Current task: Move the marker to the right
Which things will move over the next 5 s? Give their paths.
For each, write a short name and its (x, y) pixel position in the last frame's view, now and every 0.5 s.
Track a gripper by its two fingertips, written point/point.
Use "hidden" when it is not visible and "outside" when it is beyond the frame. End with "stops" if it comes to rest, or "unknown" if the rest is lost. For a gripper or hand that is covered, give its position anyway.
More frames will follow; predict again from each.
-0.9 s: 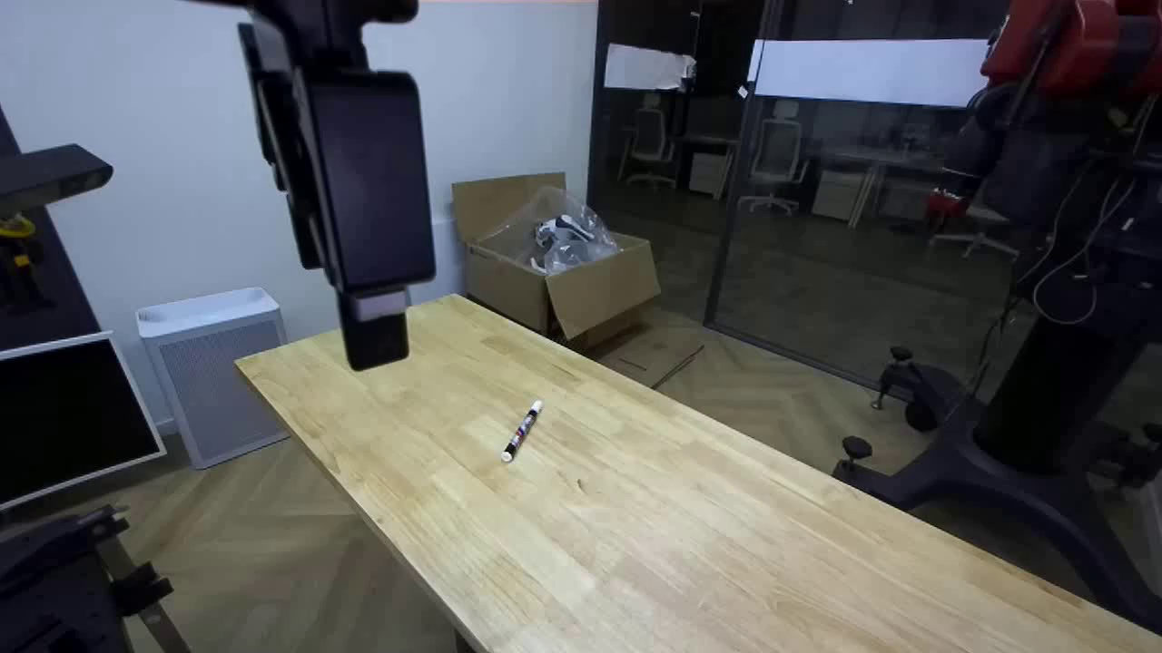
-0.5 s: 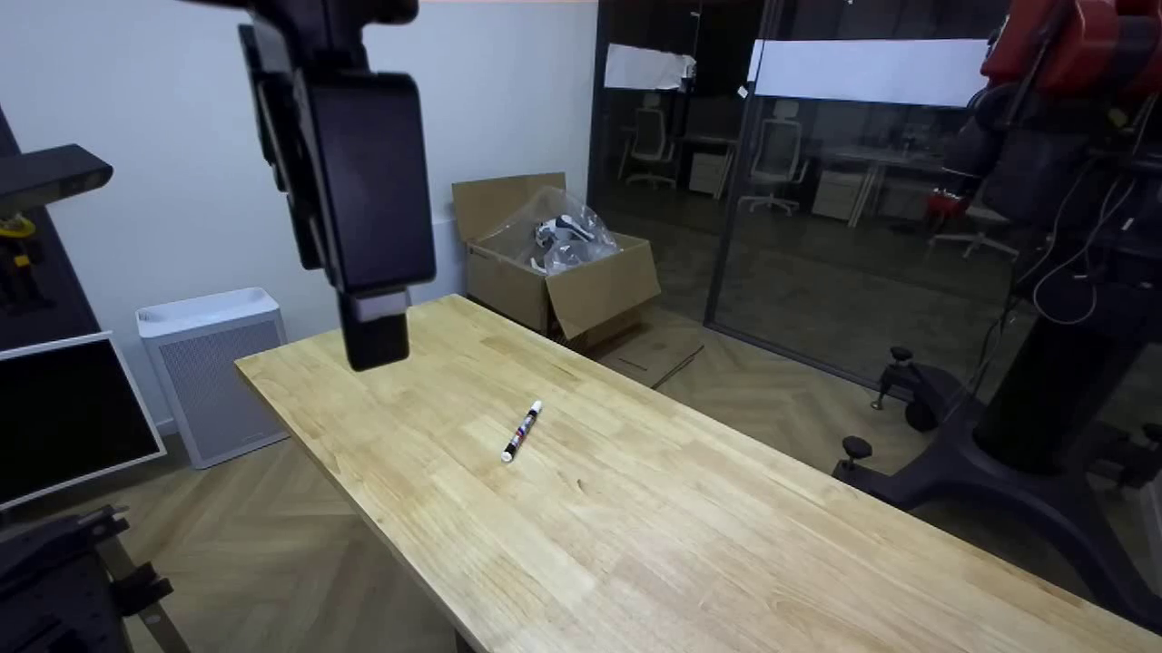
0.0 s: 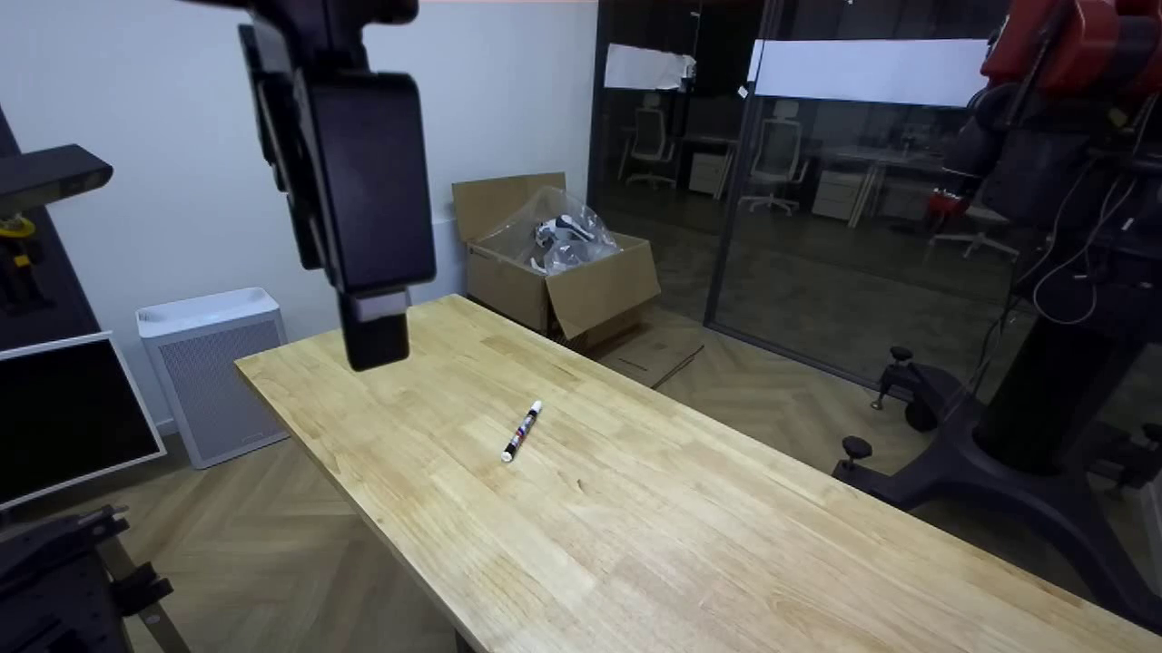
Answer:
gripper: (385, 352)/(333, 265) (467, 379)/(404, 297) (533, 481)/(458, 420) (556, 441)/(487, 417) (557, 417)/(495, 393) (535, 432)/(469, 419) (537, 431)/(472, 427) (562, 443)/(503, 432) (564, 436)/(513, 423) (551, 410)/(504, 397) (558, 430)/(512, 416)

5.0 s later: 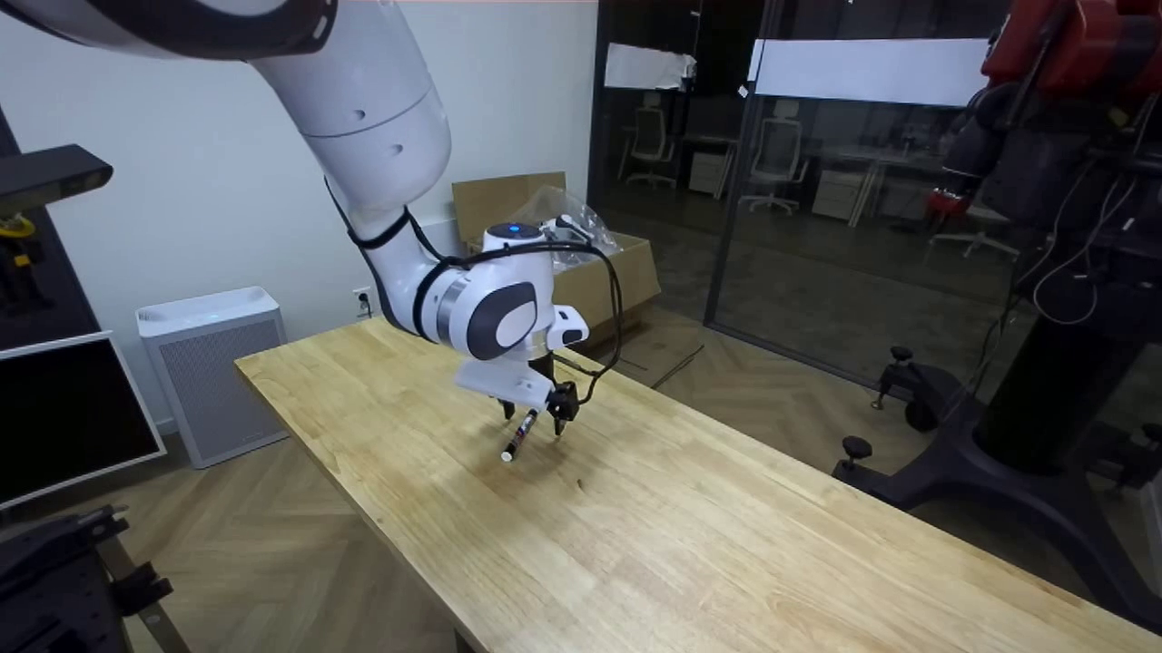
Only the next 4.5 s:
black and white marker: (521, 432) (523, 432) (525, 433) (529, 432) (526, 433) (496, 469) (498, 500) (524, 513) (539, 520) (540, 522)
gripper: (558, 430)/(512, 416) (551, 427)/(527, 420) (543, 423)/(534, 420) (539, 426)/(530, 423) (558, 415)/(549, 412) (518, 459)/(511, 453) (537, 495)/(531, 486) (547, 505)/(541, 495) (569, 515)/(563, 505) (579, 523)/(558, 491)

